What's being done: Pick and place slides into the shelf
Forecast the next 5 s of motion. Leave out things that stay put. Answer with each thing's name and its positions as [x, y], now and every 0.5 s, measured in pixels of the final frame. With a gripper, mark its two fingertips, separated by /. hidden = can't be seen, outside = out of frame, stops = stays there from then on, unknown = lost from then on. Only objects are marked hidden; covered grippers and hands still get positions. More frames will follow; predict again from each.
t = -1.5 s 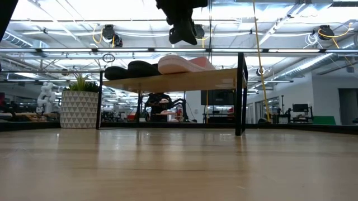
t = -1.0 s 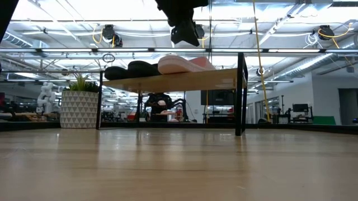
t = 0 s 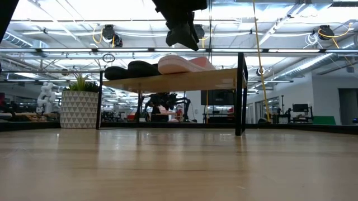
robot's left gripper: [198, 42]/[197, 50] [198, 43]/[198, 47] [196, 45]/[196, 50] [197, 49]/[195, 57] [198, 50]/[196, 57] [201, 58]/[198, 67] [203, 55]/[201, 64] [202, 59]/[202, 62] [199, 59]/[199, 60] [197, 59]/[197, 59] [195, 62]/[195, 62]

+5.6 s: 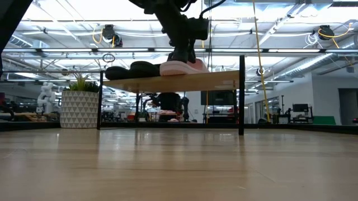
robot's left gripper: [194, 61]/[194, 62] [196, 57]/[195, 61] [195, 58]/[194, 62] [196, 55]/[195, 59] [196, 50]/[195, 54] [192, 28]/[192, 33] outside outside outside outside outside
robot's right gripper: outside outside outside outside outside outside outside outside [351, 8]/[352, 12] outside outside

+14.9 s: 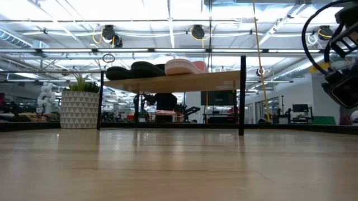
pink slide sandal: hidden hidden hidden hidden [356, 115] [353, 115] [332, 99] [307, 79] [277, 31] [242, 10] [244, 7]
robot's right gripper: outside outside outside outside outside outside outside [334, 60]/[334, 60] [309, 26]/[309, 26] outside outside

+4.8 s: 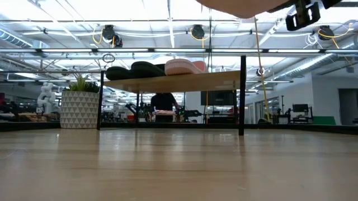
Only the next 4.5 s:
pink slide sandal: [242, 6] [246, 7] [267, 45] [288, 83] [305, 113] stops
robot's left gripper: outside outside outside outside outside outside [198, 5]/[199, 3] [249, 15]/[255, 11] [251, 68]/[259, 77] [252, 84]/[258, 96]
robot's right gripper: outside outside outside [239, 1]/[239, 1] outside outside outside outside outside outside

